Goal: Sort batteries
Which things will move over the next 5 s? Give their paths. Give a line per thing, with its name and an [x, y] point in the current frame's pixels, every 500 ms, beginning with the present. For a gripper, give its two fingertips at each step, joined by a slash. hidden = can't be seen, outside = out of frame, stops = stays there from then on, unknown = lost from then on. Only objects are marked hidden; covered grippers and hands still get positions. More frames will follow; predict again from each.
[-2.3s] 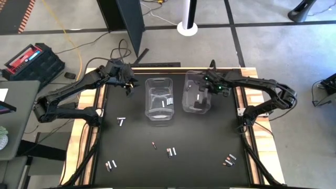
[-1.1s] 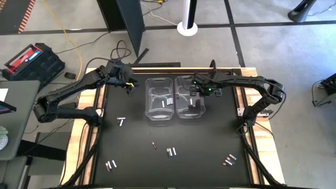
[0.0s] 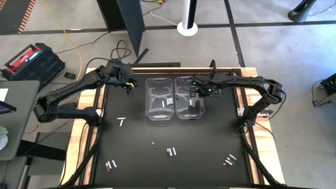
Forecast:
right gripper: [191, 94]/[193, 92] [191, 94]/[193, 92] [190, 94]/[194, 91] [192, 93]/[196, 91] [200, 92]/[204, 89] [210, 102]/[213, 99] [215, 110]/[218, 109] [218, 113]/[221, 112] [213, 114]/[216, 112] stops

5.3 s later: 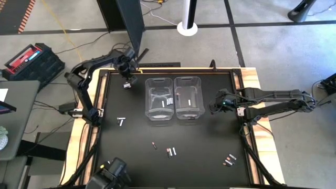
white battery: [127, 86] [127, 86] [127, 86] [127, 86] [127, 86] [126, 87] [126, 87] [126, 88] [129, 92] [130, 96] [132, 100]
black and copper battery: [128, 88] [128, 88] [128, 88] [128, 88] [128, 88] [128, 88] [128, 89] [128, 90] [130, 94] [132, 98] [133, 101]

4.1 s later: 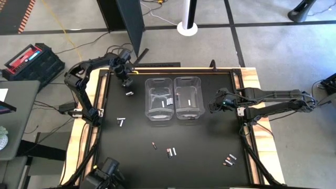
white battery: [129, 93] [131, 97] [132, 101] [133, 103] stops
black and copper battery: [130, 94] [132, 98] [134, 102] [134, 105] stops
white battery: [126, 85] [128, 86] [129, 87] [131, 88] [133, 89] [134, 90] [134, 90] [134, 90] [134, 90] hidden hidden
black and copper battery: hidden hidden hidden hidden hidden hidden [132, 78] [159, 79] [184, 88] [194, 99] [194, 103]
left gripper: [127, 83]/[129, 80] [127, 85]/[129, 81] [127, 86]/[130, 83] [128, 87]/[130, 84] [129, 87]/[130, 85] [130, 84]/[131, 82] [131, 79]/[133, 77] [158, 80]/[160, 78] [183, 89]/[185, 87] [192, 100]/[195, 98] [192, 104]/[195, 101]

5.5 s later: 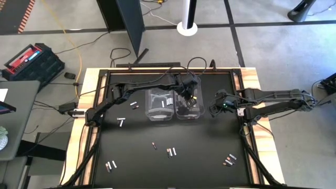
white battery: hidden [134, 90] [134, 90] [134, 90] hidden hidden hidden hidden hidden hidden [131, 84]
left gripper: [192, 104]/[196, 100] [184, 92]/[188, 88] [163, 81]/[166, 78] [140, 86]/[143, 81] [133, 88]/[136, 84] [133, 90]/[137, 86] [133, 93]/[137, 89] [133, 92]/[137, 89] [134, 92]/[136, 89] [134, 91]/[136, 89] [131, 87]/[133, 84]
right gripper: [212, 115]/[215, 114] [212, 115]/[215, 114] [212, 115]/[215, 114] [211, 114]/[214, 113] [210, 113]/[213, 111] [207, 112]/[211, 111] [205, 113]/[208, 111] [205, 113]/[208, 112] [205, 114]/[209, 113] [206, 117]/[209, 115] [209, 123]/[213, 122]

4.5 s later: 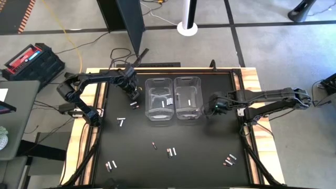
white battery: hidden [131, 84] [143, 87] [156, 88] [160, 92] [162, 98] [164, 102] hidden hidden hidden [163, 101]
left gripper: [134, 91]/[136, 89] [131, 87]/[133, 84] [140, 89]/[142, 86] [154, 90]/[156, 88] [159, 94]/[160, 92] [161, 99]/[163, 97] [163, 103]/[164, 101] [162, 104]/[164, 101] [162, 103]/[165, 99] [164, 97]/[167, 93] [156, 95]/[159, 91]
right gripper: [206, 117]/[209, 115] [209, 123]/[213, 122] [215, 126]/[220, 124] stops

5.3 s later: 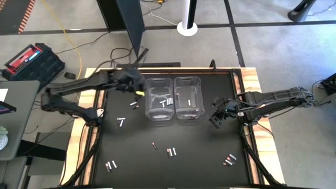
white battery: [133, 103] [133, 103] [133, 103] [133, 103] [133, 103] [133, 103] [133, 103] [133, 103] [135, 101] [146, 102] [156, 102]
left gripper: [142, 97]/[145, 92] [137, 102]/[140, 97] [133, 105]/[135, 101] [133, 105]/[135, 100] [133, 106]/[135, 101] [133, 105]/[134, 101] [133, 105]/[133, 102] [133, 104]/[133, 102] [135, 103]/[135, 100] [145, 103]/[146, 101] [156, 104]/[157, 101]

